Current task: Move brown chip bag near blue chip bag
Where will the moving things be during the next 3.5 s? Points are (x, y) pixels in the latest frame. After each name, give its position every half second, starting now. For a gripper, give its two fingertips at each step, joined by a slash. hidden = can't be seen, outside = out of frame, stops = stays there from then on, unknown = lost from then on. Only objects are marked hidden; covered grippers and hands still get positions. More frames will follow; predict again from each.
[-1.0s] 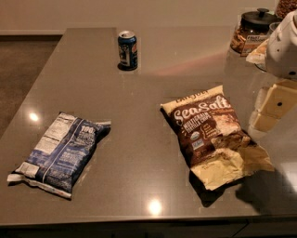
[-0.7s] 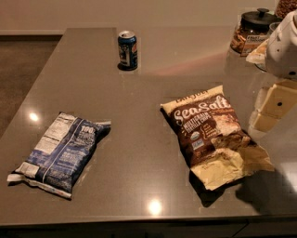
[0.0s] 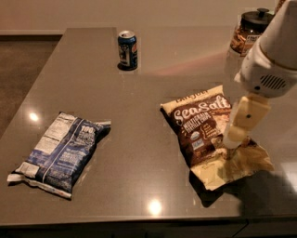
brown chip bag: (215, 138) (215, 138) (215, 139) (210, 135) (192, 124) (175, 112) (153, 109) (136, 109)
robot gripper: (229, 146)/(226, 132) (216, 145)/(217, 131) (203, 143)/(207, 130) (189, 138)/(196, 126) (174, 127)/(180, 118) (160, 117)/(164, 110) (140, 114)/(144, 108) (126, 114)/(130, 108)

